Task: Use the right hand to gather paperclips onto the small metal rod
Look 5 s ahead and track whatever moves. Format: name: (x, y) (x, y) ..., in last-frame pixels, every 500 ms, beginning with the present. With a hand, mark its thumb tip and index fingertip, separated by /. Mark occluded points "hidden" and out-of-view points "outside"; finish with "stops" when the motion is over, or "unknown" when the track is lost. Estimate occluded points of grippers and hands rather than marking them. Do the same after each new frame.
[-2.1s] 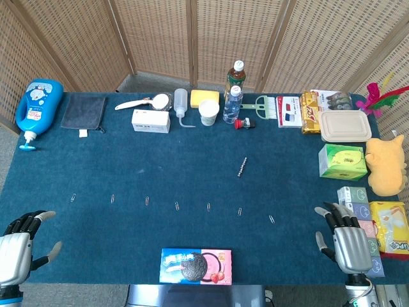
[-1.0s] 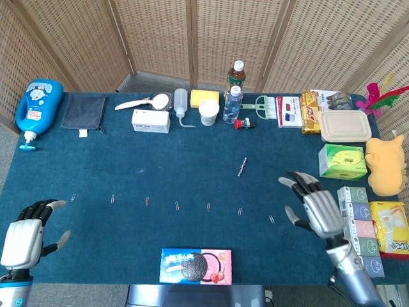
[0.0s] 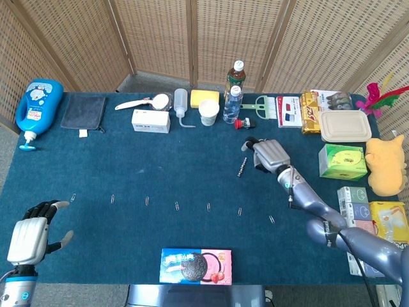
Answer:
small beaded metal rod: (242, 167) (242, 167) (242, 167) (243, 168) (247, 169) (251, 169) stops
right robot hand: (256, 164)/(243, 150) (247, 164)/(239, 156) (243, 163)/(236, 159) (246, 163)/(241, 161) (252, 164)/(248, 161) (258, 166)/(255, 160) (260, 160)/(251, 145) (259, 160)/(258, 131) (256, 170)/(263, 144) (252, 180)/(261, 169) (243, 177)/(244, 162)

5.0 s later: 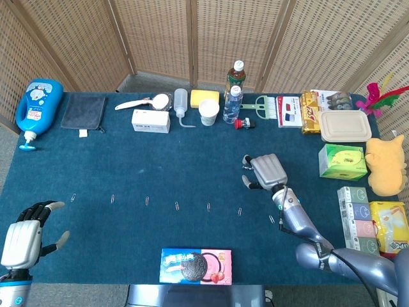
right robot hand: (243, 177)/(244, 162) (247, 171)/(241, 142) (254, 171)/(245, 149) (251, 170)/(249, 165) (249, 170)/(246, 165) (248, 174)/(244, 167) (251, 181)/(242, 161) (250, 178)/(245, 166) (250, 174)/(247, 166) (253, 171)/(252, 165) (255, 171)/(253, 165)

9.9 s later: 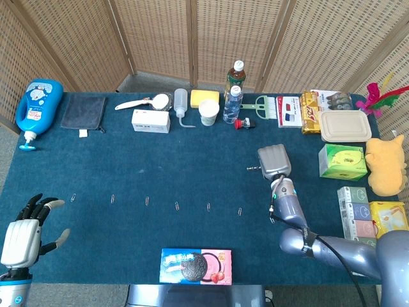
small beaded metal rod: (258, 168) (267, 180) (268, 194) (273, 204) (279, 210) (278, 214) (253, 208) (244, 210) (243, 191) (249, 169) (251, 166)
metal paperclip: (272, 219) (272, 219) (272, 219) (272, 219) (272, 219) (270, 219) (247, 212) (238, 215) (235, 196) (239, 171) (242, 166)
metal paperclip: (240, 212) (240, 212) (240, 212) (240, 212) (240, 212) (240, 212) (239, 212) (238, 214) (235, 196) (239, 171) (242, 166)
left robot hand: (69, 230)/(65, 202) (68, 226)/(64, 198) (68, 221)/(64, 192) (72, 222)/(69, 193) (75, 223)/(72, 193) (74, 223)/(71, 194) (69, 224)/(65, 195) (64, 225)/(59, 196) (65, 226)/(59, 197) (64, 228)/(59, 199) (57, 231)/(53, 202)
right robot hand: (265, 169)/(263, 164) (273, 182)/(271, 177) (273, 195)/(270, 190) (276, 205)/(272, 200) (281, 211)/(277, 207) (279, 215)/(275, 211) (255, 208)/(251, 205) (244, 211)/(240, 209) (247, 192)/(243, 188) (256, 171)/(253, 166) (256, 169)/(253, 164)

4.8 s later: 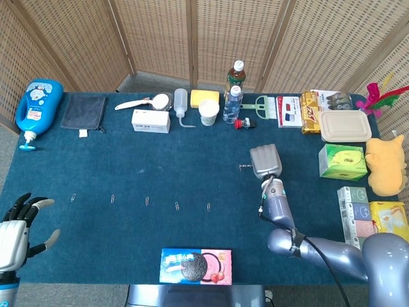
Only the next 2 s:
left robot hand: (59, 230)/(54, 201) (56, 231)/(50, 202) (57, 232)/(52, 203) (57, 236)/(52, 208) (60, 241)/(56, 212)
right robot hand: (256, 168)/(254, 163) (254, 171)/(252, 164) (262, 166)/(258, 147) (282, 178)/(278, 154) (310, 204)/(308, 180)

